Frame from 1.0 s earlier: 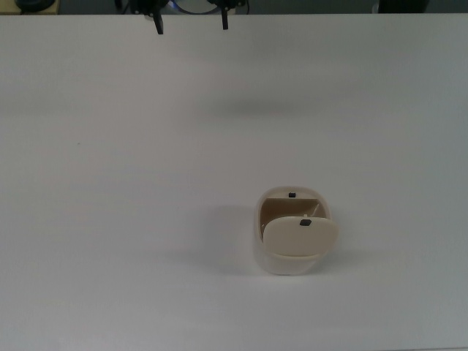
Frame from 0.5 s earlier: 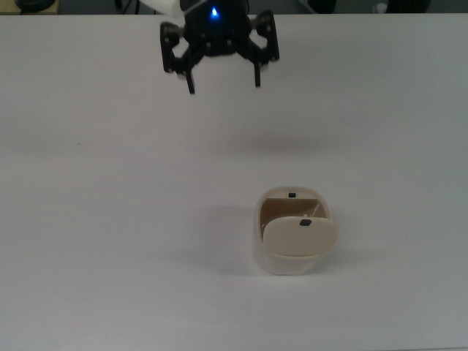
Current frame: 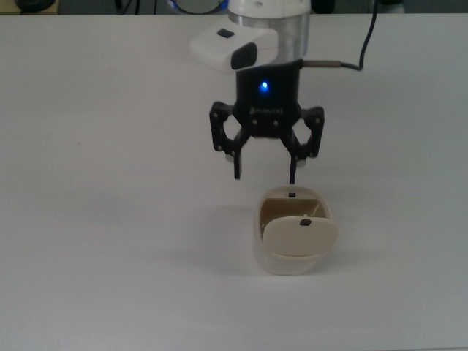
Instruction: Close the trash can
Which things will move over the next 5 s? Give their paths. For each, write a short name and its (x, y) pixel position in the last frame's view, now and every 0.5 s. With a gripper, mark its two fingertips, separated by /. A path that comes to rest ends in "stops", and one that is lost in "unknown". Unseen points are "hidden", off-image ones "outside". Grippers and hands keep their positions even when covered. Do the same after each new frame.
small beige trash can: (294, 230) (294, 230) (294, 231) (295, 232) (285, 237) (279, 240) (278, 239) (275, 236) stops
gripper: (236, 174)/(289, 178) (272, 213)/(290, 216) (300, 217)/(301, 217) (298, 223)/(299, 223) (296, 225)/(296, 225) (295, 224)/(295, 224) (264, 222)/(265, 222) (253, 222)/(253, 222) (242, 215)/(251, 217) (206, 138)/(244, 145) (151, 48)/(206, 53)

